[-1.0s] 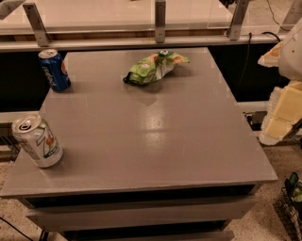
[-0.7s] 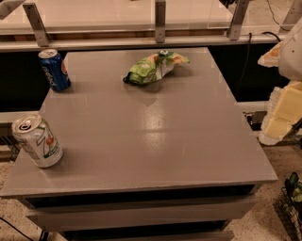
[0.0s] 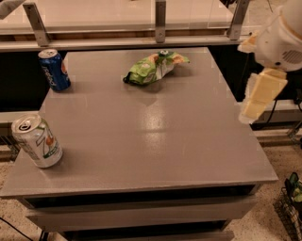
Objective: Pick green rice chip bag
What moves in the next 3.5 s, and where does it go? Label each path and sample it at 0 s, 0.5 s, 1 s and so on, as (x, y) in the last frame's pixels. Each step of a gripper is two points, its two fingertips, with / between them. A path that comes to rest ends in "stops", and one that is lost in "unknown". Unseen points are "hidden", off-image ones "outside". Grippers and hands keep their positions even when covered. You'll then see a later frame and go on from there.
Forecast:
robot gripper: (245, 120)/(239, 48) (213, 100)/(206, 36) (202, 93)/(195, 32) (190, 86)/(185, 28) (178, 82)/(175, 29) (166, 78)/(165, 33) (156, 74)/(154, 48) (154, 68)/(154, 51)

